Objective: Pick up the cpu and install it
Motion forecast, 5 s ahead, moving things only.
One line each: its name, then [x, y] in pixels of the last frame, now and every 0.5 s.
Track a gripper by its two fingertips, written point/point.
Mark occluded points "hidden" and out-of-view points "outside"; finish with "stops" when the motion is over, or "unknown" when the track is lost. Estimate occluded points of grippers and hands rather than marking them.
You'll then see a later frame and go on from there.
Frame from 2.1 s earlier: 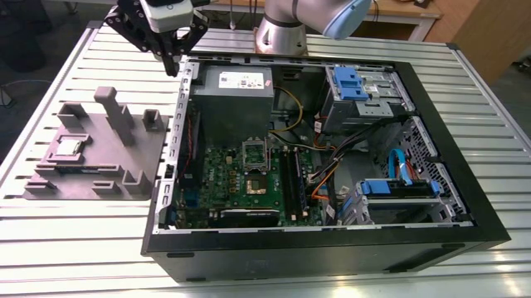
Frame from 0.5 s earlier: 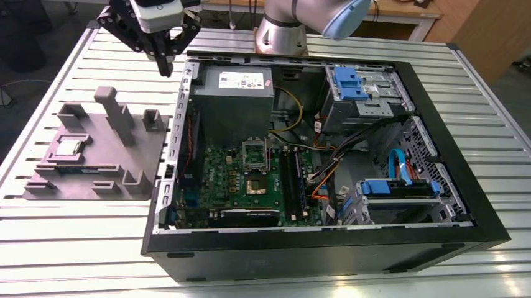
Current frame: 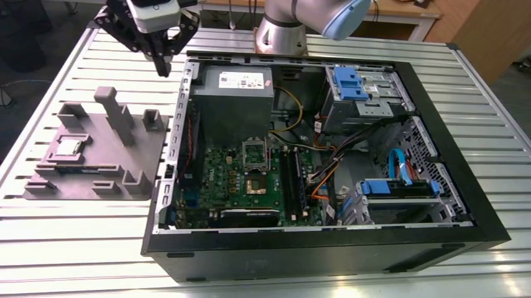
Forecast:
gripper: [166, 77]/[166, 77] [165, 77]/[165, 77] [164, 77]/[164, 77] [163, 78]/[163, 78] [162, 78]/[162, 78] [161, 78]/[161, 78] [160, 78]/[160, 78] [158, 78]/[158, 78] [156, 78]/[156, 78] stops

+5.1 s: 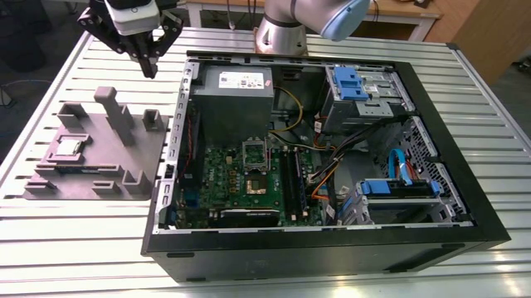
gripper: [153, 79]/[153, 79] [152, 79]/[152, 79] [150, 79]/[150, 79] [149, 79]/[149, 79] [148, 79]/[147, 79] [147, 79]/[146, 79] [145, 79]/[145, 79] [144, 80]/[144, 80] [143, 80]/[143, 80] stops

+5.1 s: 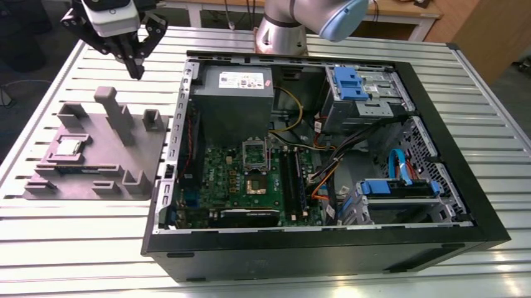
gripper: [140, 80]/[139, 80] [139, 80]/[139, 80] [136, 80]/[136, 80] [127, 80]/[127, 80] [122, 80]/[122, 80] [119, 80]/[119, 80] [116, 81]/[116, 81] [114, 81]/[114, 81] [111, 81]/[111, 81] [109, 81]/[108, 81] [106, 81]/[106, 81]

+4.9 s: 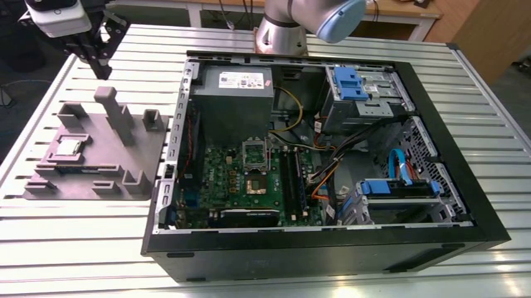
gripper: [107, 81]/[107, 81] [105, 81]/[105, 81] [103, 81]/[103, 81] [102, 81]/[102, 81] [102, 81]/[101, 81] [101, 81]/[101, 81] [100, 81]/[99, 81] stops

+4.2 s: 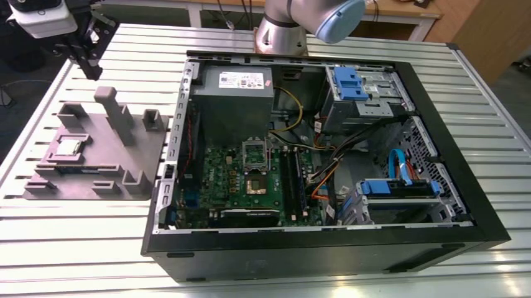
gripper: [98, 82]/[98, 82] [96, 82]/[96, 82] [95, 82]/[95, 82] [94, 83]/[94, 83] [93, 83]/[93, 83] [92, 83]/[92, 83] [81, 86]/[81, 86] [79, 86]/[79, 86] [77, 86]/[77, 86] [77, 86]/[77, 86] [72, 86]/[71, 86]

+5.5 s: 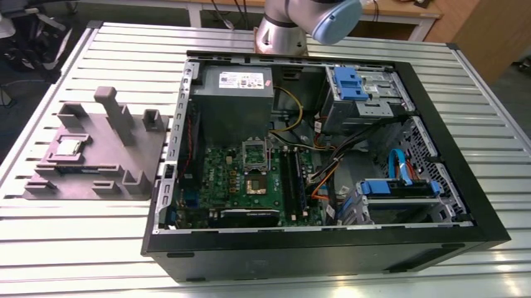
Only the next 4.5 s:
gripper: [55, 86]/[54, 86] [49, 86]/[49, 86] [48, 86]/[48, 86] [48, 86]/[48, 86] [47, 86]/[47, 86] [44, 86]/[44, 86] [44, 86]/[44, 86] [43, 86]/[43, 86] [35, 87]/[34, 87] [33, 87]/[33, 87]

